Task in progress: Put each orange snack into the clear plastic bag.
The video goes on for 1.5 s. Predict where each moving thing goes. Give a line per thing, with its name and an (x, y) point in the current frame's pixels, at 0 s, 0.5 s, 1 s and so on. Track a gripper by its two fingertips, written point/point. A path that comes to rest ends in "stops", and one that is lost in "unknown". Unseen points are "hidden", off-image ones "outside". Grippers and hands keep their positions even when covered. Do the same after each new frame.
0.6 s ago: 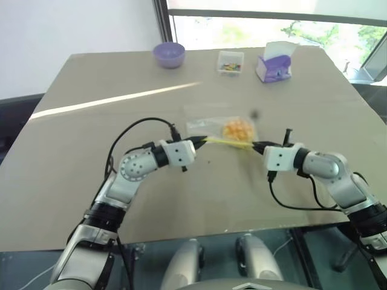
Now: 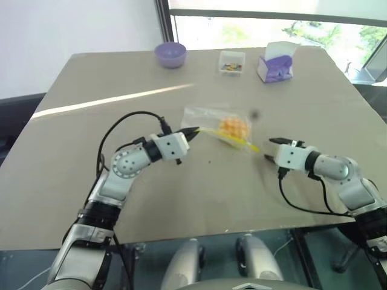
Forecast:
clear zip bag with orange snack: (220, 127) (220, 127) (219, 127) (226, 88)
left gripper: (200, 127)/(199, 131) (200, 127)/(200, 131) (201, 128)/(200, 132) (201, 57)/(202, 61)
right gripper: (268, 140)/(264, 155) (253, 144)/(249, 158) (249, 145)/(248, 149) (266, 68)/(265, 73)

